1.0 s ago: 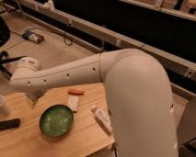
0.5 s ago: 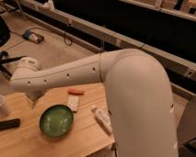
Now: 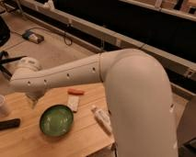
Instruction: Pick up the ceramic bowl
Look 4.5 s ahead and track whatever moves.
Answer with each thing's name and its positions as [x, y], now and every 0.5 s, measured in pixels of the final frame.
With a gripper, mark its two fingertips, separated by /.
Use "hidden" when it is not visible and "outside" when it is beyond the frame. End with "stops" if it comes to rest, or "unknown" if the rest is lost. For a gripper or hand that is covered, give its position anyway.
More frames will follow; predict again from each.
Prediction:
green ceramic bowl: [57, 121] [57, 121] [57, 121] [57, 121] [57, 121] [57, 121] [57, 121] [56, 121] [52, 121] [51, 120]
robot's right gripper: [51, 92]/[34, 110] [51, 92]/[34, 110] [51, 92]/[34, 110] [42, 96]/[22, 115] [37, 104]/[12, 120] [43, 110]/[19, 122] [45, 113]/[22, 124] [45, 123]/[22, 128] [38, 125]/[30, 126] [34, 124]/[32, 124]

